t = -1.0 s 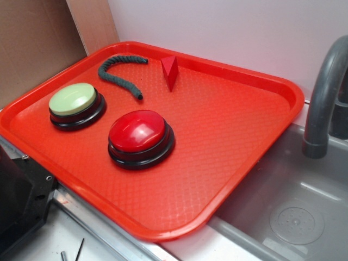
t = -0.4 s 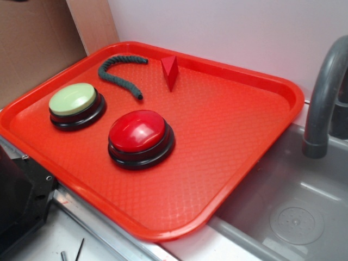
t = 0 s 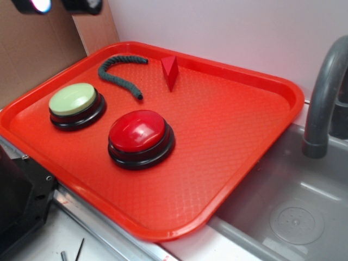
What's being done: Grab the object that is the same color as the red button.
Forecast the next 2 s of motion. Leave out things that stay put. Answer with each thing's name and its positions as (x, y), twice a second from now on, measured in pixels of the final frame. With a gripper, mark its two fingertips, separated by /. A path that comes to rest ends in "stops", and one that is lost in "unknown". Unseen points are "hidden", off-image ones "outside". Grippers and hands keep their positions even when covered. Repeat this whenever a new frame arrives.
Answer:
red triangular block: (170, 71) (170, 71) (170, 71) (169, 72) (162, 71)
robot's right gripper: (50, 14)/(92, 13) (111, 46)/(153, 42) (138, 58)/(176, 53) (146, 79)/(181, 74) (154, 79)/(173, 75)

